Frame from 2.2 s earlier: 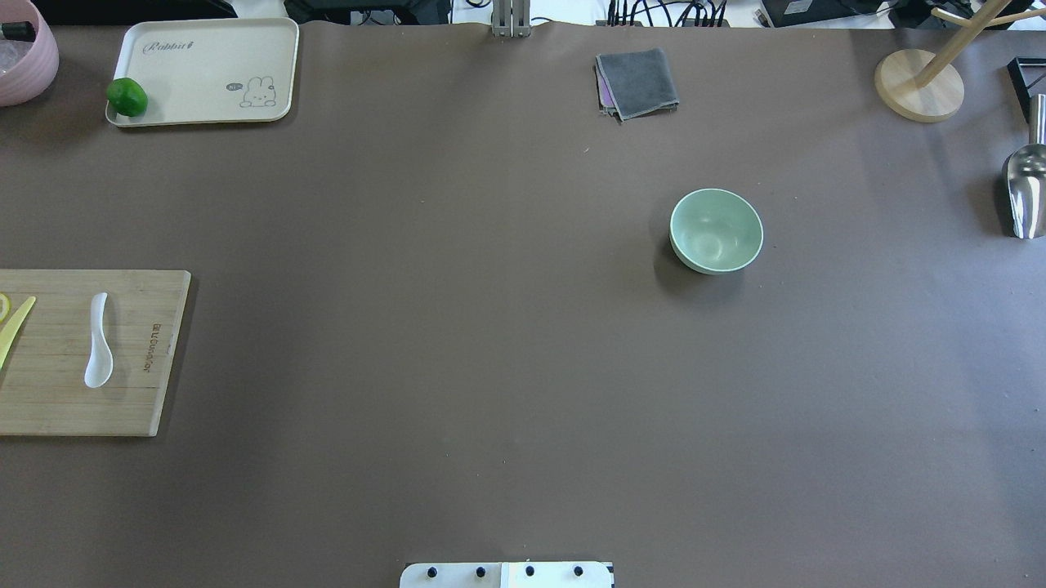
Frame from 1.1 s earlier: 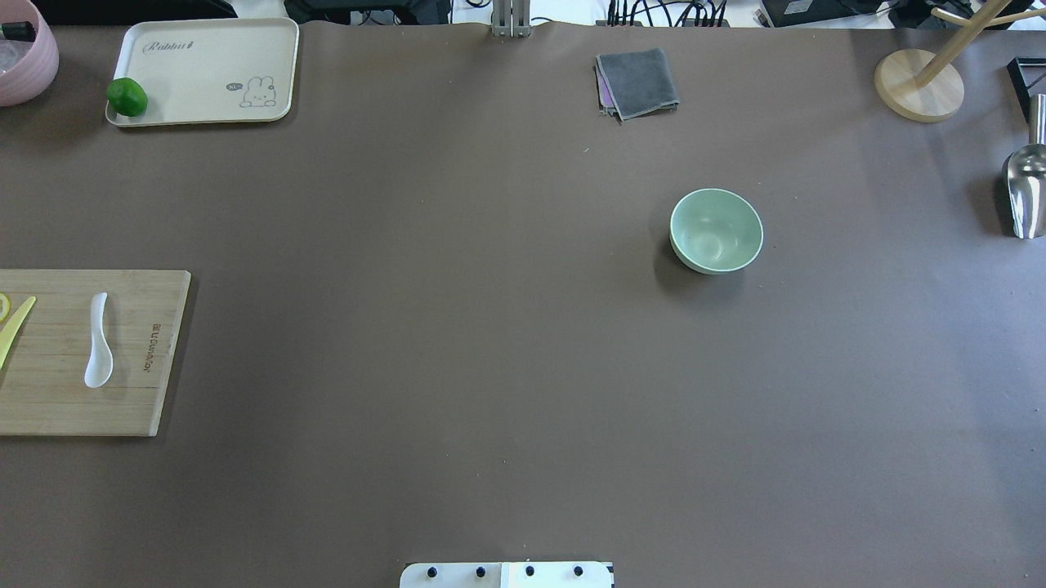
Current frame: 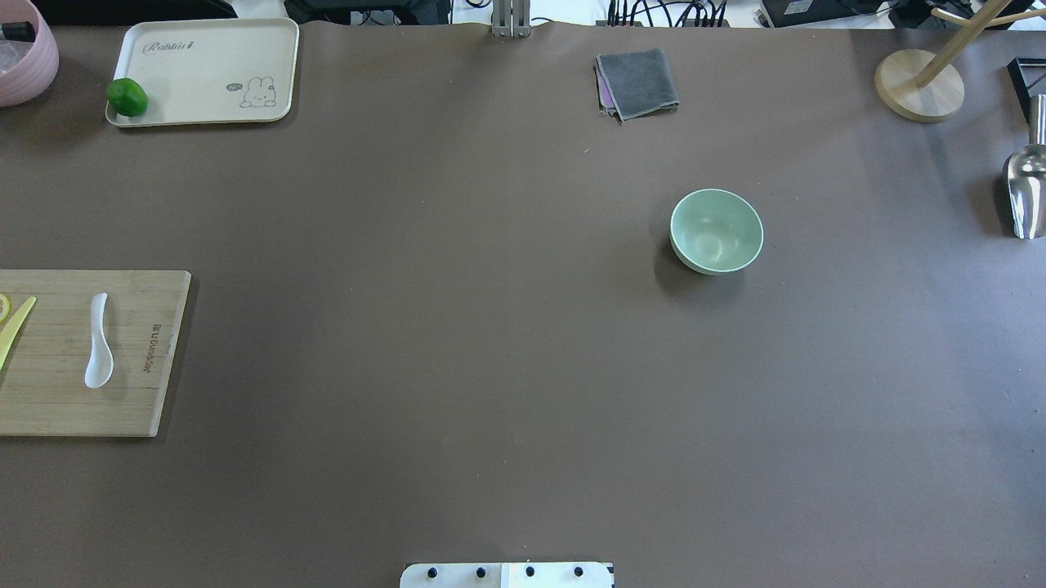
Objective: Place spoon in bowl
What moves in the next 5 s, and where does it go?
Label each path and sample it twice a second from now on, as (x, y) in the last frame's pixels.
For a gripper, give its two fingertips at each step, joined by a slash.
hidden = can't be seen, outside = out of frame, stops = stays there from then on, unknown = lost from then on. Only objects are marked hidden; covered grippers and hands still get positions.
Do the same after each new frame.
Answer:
mint green bowl: (716, 230) (716, 230) (715, 230) (700, 227) (685, 225) (633, 215) (545, 250) (513, 270) (506, 280) (499, 290) (499, 291)
robot's left gripper: outside outside outside outside outside outside outside outside outside outside/(48, 237) (44, 298)/(101, 289)
robot's right gripper: outside (886, 196)/(945, 201) (759, 232)/(814, 244) (739, 254)/(784, 266) (737, 252)/(749, 256) (683, 233)/(686, 234) (579, 276)/(581, 277) (536, 304)/(546, 311) (542, 250)/(588, 277) (664, 182)/(727, 202) (889, 131)/(957, 140)

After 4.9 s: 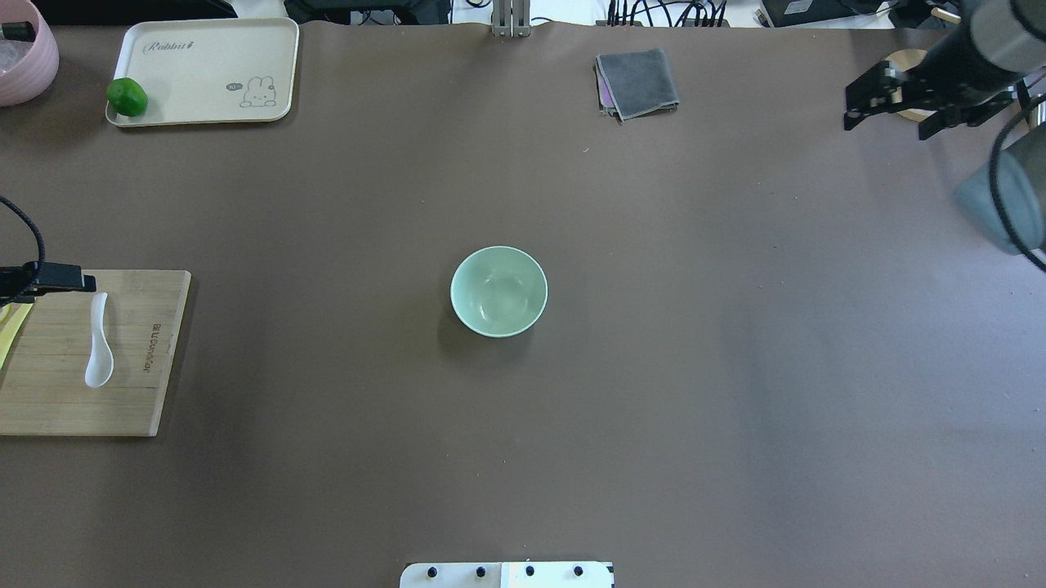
white ceramic spoon: (98, 343) (98, 343) (98, 343) (98, 343) (98, 343) (123, 336) (197, 307) (304, 265) (426, 272) (489, 283) (489, 278)
robot's left gripper: (38, 293)/(95, 284) (59, 315)/(112, 310) (71, 319)/(117, 316) (85, 320)/(119, 318) (88, 322)/(120, 321) (113, 319)/(124, 318) (206, 284)/(215, 283) (352, 243)/(362, 239) (467, 258)/(477, 254) (475, 269)/(488, 263) (342, 249)/(399, 238)
robot's right gripper: (851, 136)/(919, 146) (1024, 127)/outside (1042, 132)/outside (1043, 133)/outside (1044, 133)/outside (1044, 133)/outside outside outside outside outside outside

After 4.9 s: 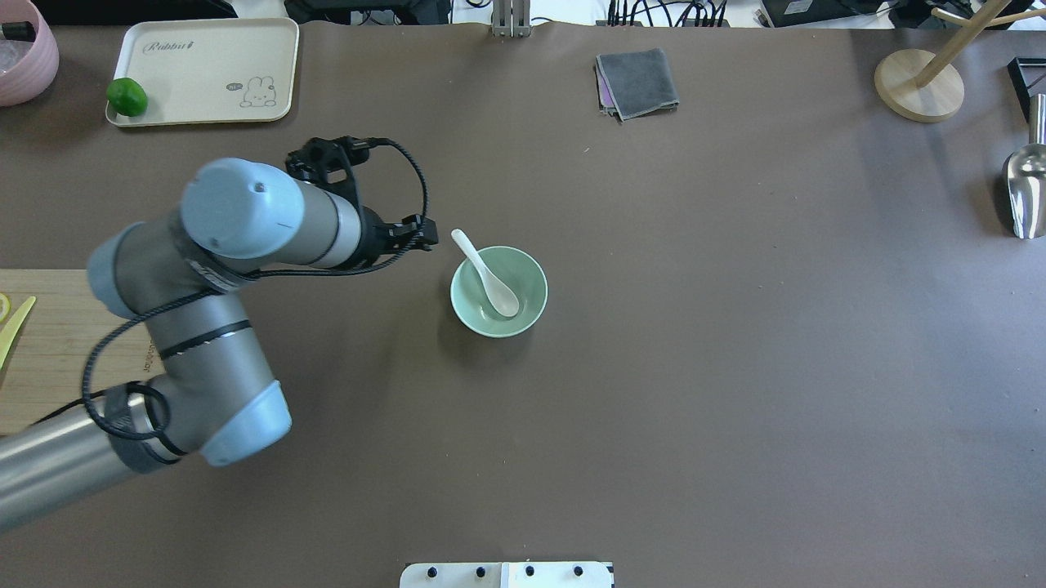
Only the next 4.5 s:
robot's left gripper: (378, 257)/(425, 245) (119, 190)/(181, 192) outside outside outside outside outside outside outside outside

